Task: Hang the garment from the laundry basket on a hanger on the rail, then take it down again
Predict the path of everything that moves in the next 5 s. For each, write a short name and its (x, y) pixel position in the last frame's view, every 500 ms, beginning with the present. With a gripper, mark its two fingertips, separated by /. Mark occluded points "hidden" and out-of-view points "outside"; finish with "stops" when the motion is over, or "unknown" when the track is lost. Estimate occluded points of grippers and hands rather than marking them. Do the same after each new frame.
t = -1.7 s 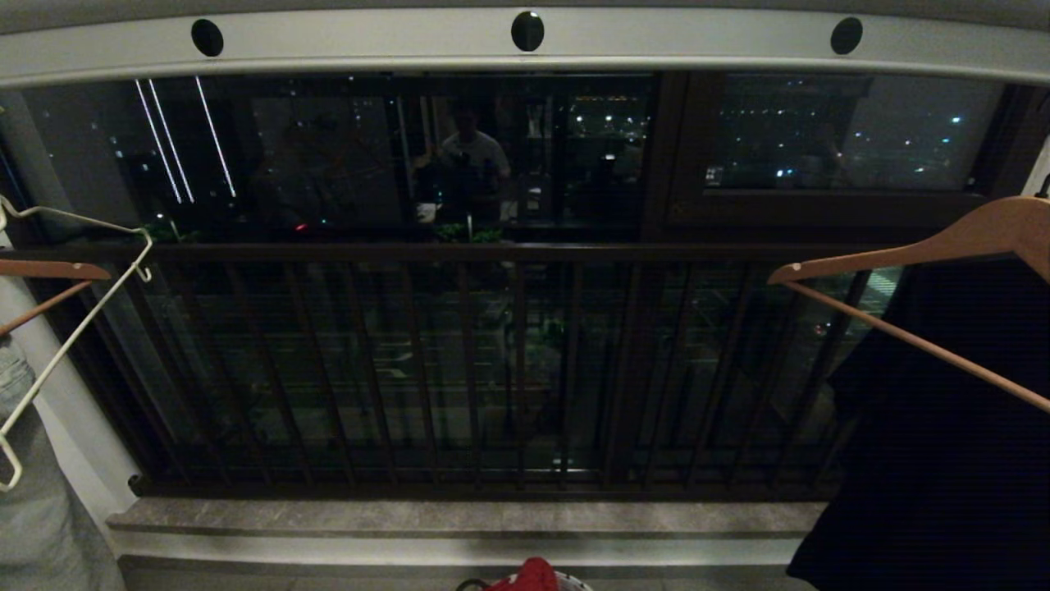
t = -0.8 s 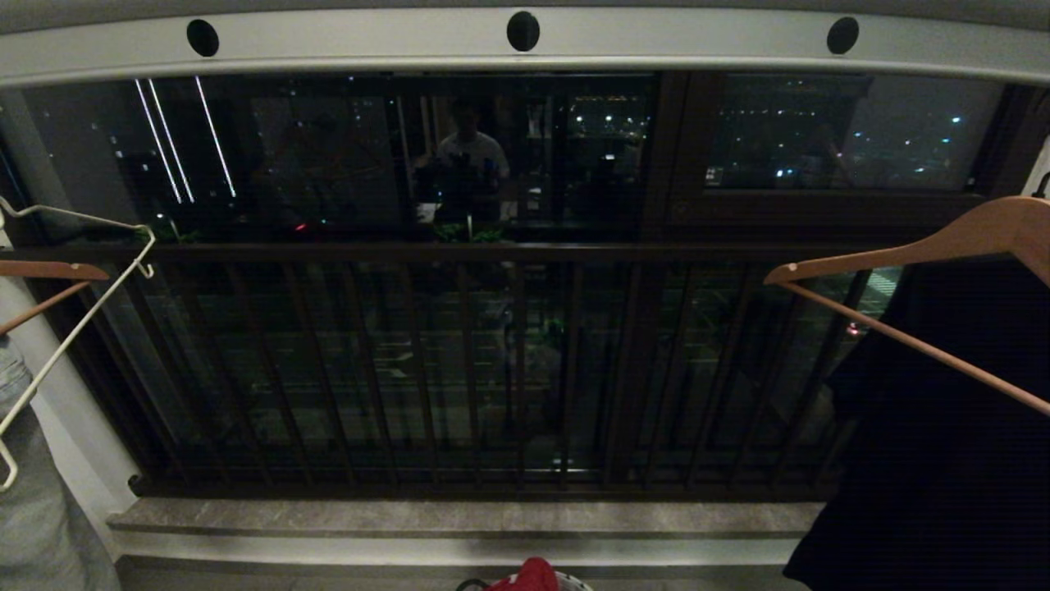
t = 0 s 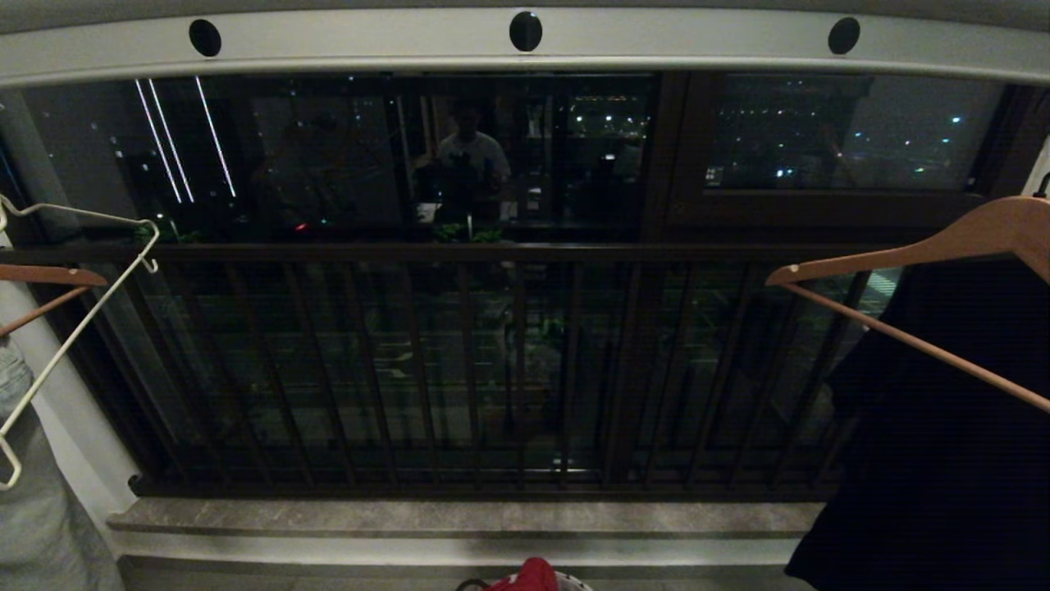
robot's left gripper: outside outside outside outside outside outside outside outside outside/(29, 331) outside/(72, 317) outside/(99, 310)

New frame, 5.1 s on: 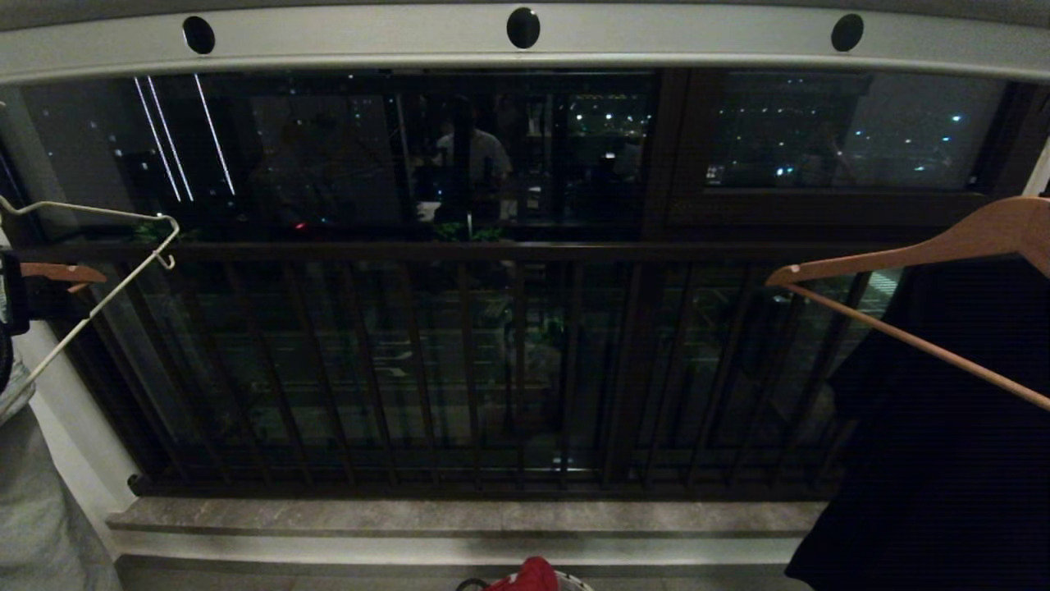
white wire hanger: (67, 297) (81, 285) (78, 265) (72, 244) (62, 220) (60, 188) (125, 276) (222, 351) (312, 398) (354, 423) (365, 432)
robot's left gripper: outside/(96, 310) (20, 338)/(44, 333) (11, 350)/(31, 346) outside/(4, 339) outside outside (46, 395)/(56, 396) (196, 439)/(202, 442) (278, 449)/(282, 454) (320, 487)/(322, 493) (326, 496)/(329, 502)

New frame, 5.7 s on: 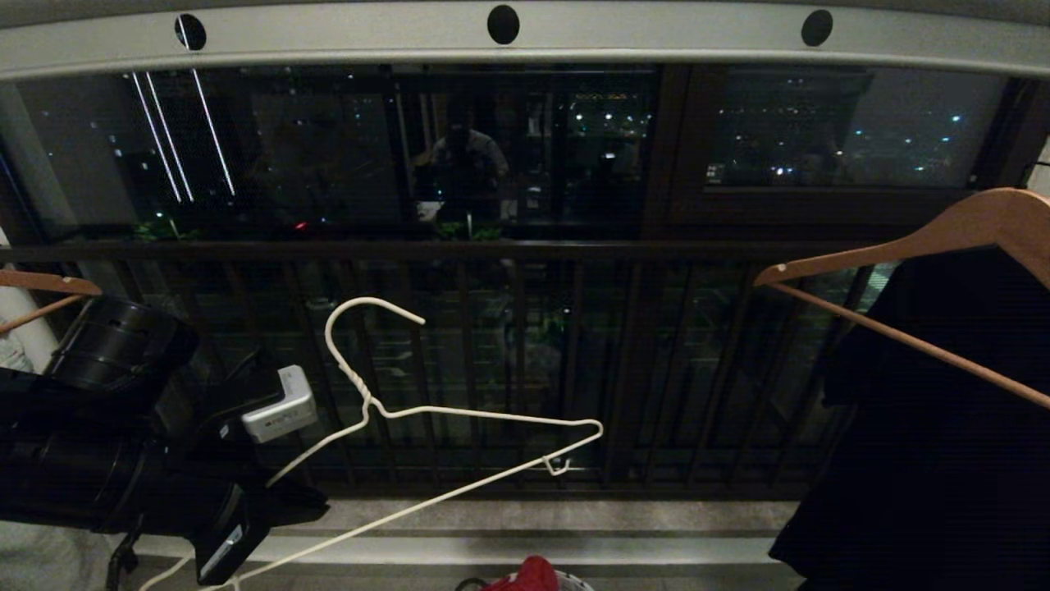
white garment: (568, 588) (561, 589) (559, 587) (559, 583) (559, 575) (557, 564) (555, 553) (552, 542) stops

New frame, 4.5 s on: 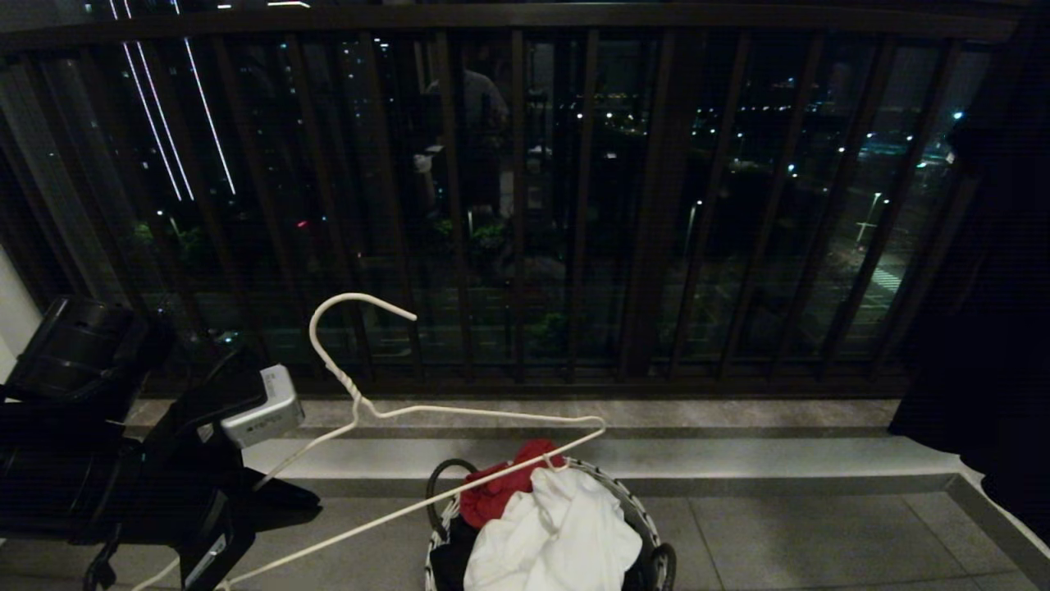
white wire hanger: (372, 443) (369, 443) (367, 435) (365, 430) (360, 424) (359, 421) (355, 416) (347, 405) (340, 383) (332, 344) (324, 308)
white garment: (551, 538) (551, 538) (553, 532) (556, 526) (557, 522) (559, 517) stops
robot's left gripper: (320, 496)/(322, 502) (318, 496)/(320, 502) (321, 488)/(323, 494) (319, 486)/(321, 492) (317, 478)/(319, 484) (316, 476)/(319, 482) (314, 474)/(317, 480) (310, 468)/(313, 475) (312, 460)/(315, 467) (303, 438)/(306, 444) (300, 405)/(303, 410)
robot's right gripper: outside outside outside outside outside outside outside outside outside outside (840, 480)/(842, 480)

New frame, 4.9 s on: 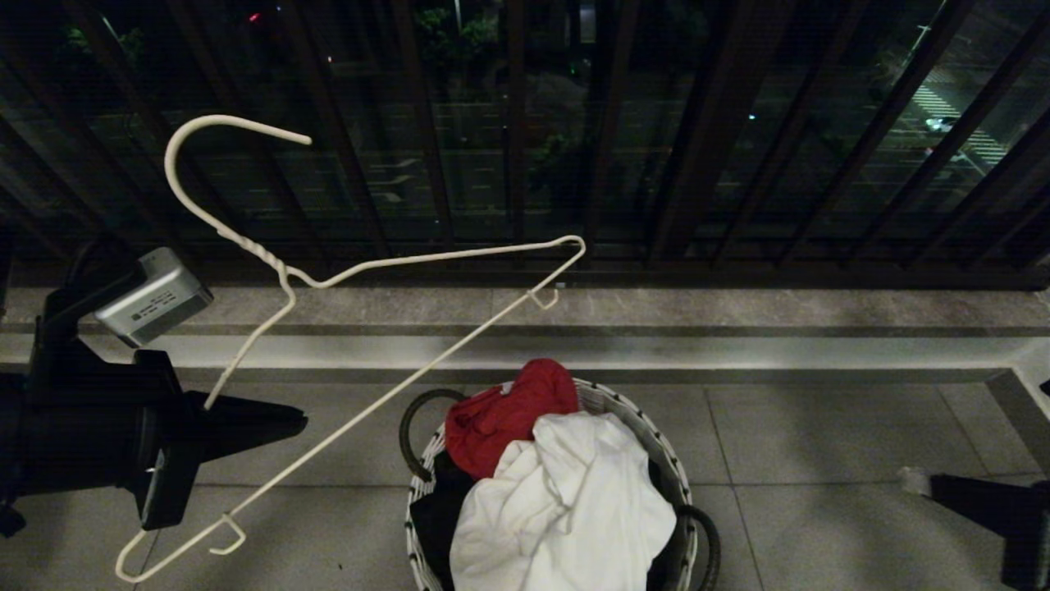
white wire hanger: (326, 315) (315, 289) (308, 280) (297, 271) (269, 250) (232, 234) (204, 221) (196, 215) (193, 214) stops
white garment: (561, 511) (561, 511) (561, 511) (560, 511) (555, 509) (548, 504) (542, 500) (535, 505) (530, 513) stops
robot's left gripper: (301, 412)/(305, 418) (297, 387)/(301, 391) (294, 386)/(298, 391) (291, 385)/(295, 390) (259, 365)/(264, 369) (219, 346)/(224, 350) (201, 338)/(207, 343) (192, 332)/(198, 336) (192, 332)/(197, 336) (188, 331)/(193, 336) (182, 330)/(188, 334)
robot's right gripper: (903, 484)/(904, 484) (719, 488)/(733, 484) (613, 497)/(659, 478) (575, 508)/(632, 481) (587, 498)/(589, 497) (552, 439)/(555, 438) (493, 427)/(495, 426) (443, 433)/(445, 431) (433, 485)/(455, 471) (429, 527)/(493, 484) (450, 504)/(513, 466)

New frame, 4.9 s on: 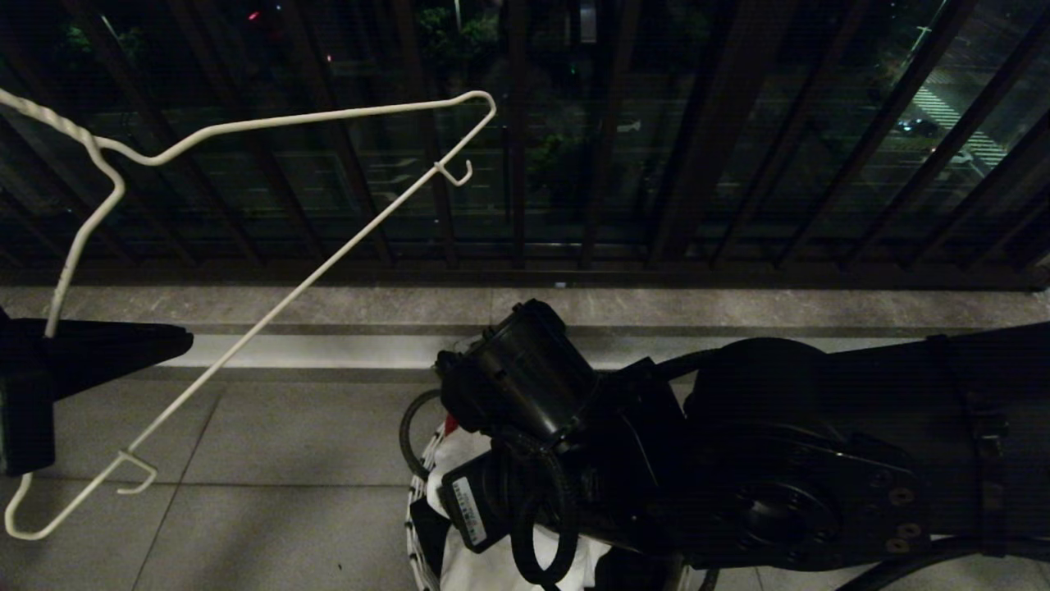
robot's right gripper: (441, 505)/(513, 462) (475, 477)/(477, 476) (476, 468)/(478, 467) (494, 528)/(495, 527) outside/(485, 589) (491, 565)/(492, 564) (505, 475)/(506, 474) (489, 490)/(516, 447) (494, 518)/(529, 446) (485, 498)/(522, 423) (504, 481)/(542, 407)

